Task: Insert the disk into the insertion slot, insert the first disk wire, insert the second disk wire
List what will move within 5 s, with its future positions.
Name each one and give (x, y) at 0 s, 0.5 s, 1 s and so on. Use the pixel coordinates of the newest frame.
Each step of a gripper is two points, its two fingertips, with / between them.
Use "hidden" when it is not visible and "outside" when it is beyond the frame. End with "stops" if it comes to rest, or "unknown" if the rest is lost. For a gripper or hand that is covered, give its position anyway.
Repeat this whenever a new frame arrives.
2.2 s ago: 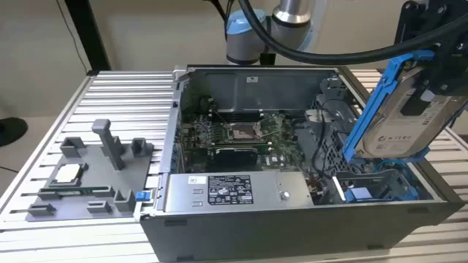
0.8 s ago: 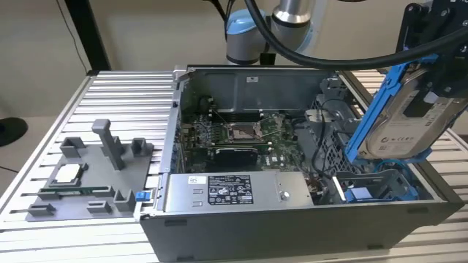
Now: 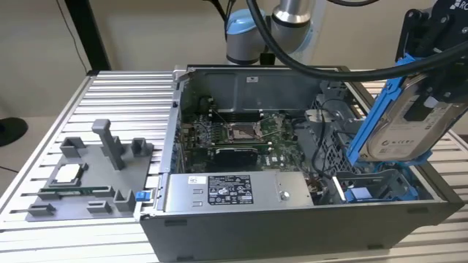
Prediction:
hard disk in blue caddy: (415, 114) (413, 118) (411, 122) (409, 127) (407, 131) (405, 135) (402, 139) (399, 143) (396, 148) (394, 152) (392, 156)
gripper: (406, 113)/(406, 113) (406, 115)/(406, 115) (406, 119)/(406, 119) (403, 125)/(403, 125) (399, 130)/(399, 130) (397, 135)/(397, 135) (394, 139)/(394, 139) (390, 142)/(390, 142) (389, 144)/(389, 144) (386, 148)/(386, 148) (383, 152)/(383, 152)

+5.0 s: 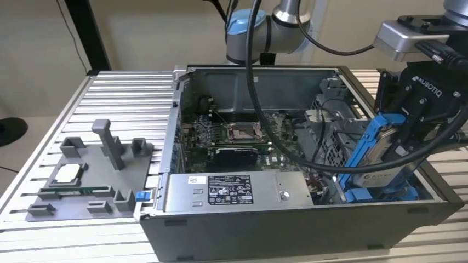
hard disk in blue caddy: (392, 156) (389, 159) (388, 163) (388, 167) stops
gripper: (383, 152)/(383, 152) (380, 156)/(380, 156) (380, 156)/(380, 156) (369, 130)/(403, 174) (369, 130)/(403, 174) (369, 130)/(402, 174) (379, 156)/(379, 156) stops

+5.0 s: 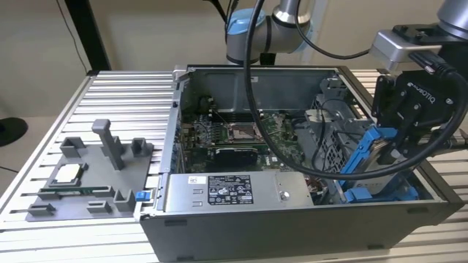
hard disk in blue caddy: (385, 167) (384, 166) (383, 166) (382, 166) (381, 165) (381, 165) (381, 165) (381, 165) (381, 165) (378, 171) (373, 182)

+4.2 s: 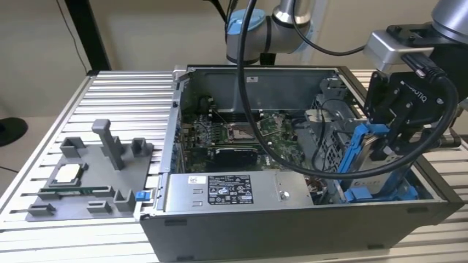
hard disk in blue caddy: (381, 164) (376, 176) (371, 187) (366, 198) (363, 202) stops
gripper: (371, 150)/(371, 150) (373, 148)/(373, 148) (363, 122)/(394, 167) (363, 122)/(394, 167) (365, 117)/(398, 162) (363, 113)/(393, 157) (365, 112)/(395, 155) (364, 112)/(394, 155) (361, 113)/(390, 154) stops

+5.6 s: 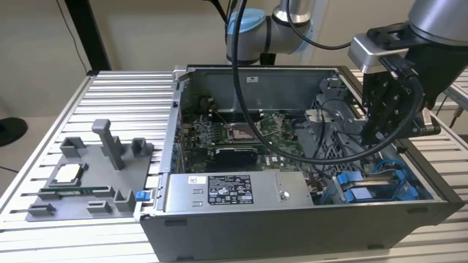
gripper: (359, 114)/(387, 155) (359, 114)/(387, 155) (369, 138)/(369, 138) (369, 138)/(369, 138) (369, 138)/(369, 138) (369, 138)/(369, 138) (374, 141)/(374, 141) (383, 143)/(383, 143) (387, 144)/(387, 144) stops

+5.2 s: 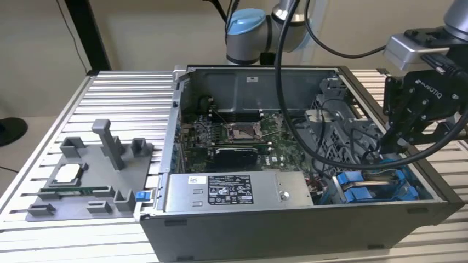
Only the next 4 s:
gripper: (388, 147)/(388, 147) (388, 147)/(388, 147) (387, 147)/(387, 147) (386, 149)/(386, 149) (385, 153)/(385, 153) (386, 157)/(386, 157) (385, 160)/(385, 160) (386, 162)/(386, 162) (388, 165)/(388, 165)

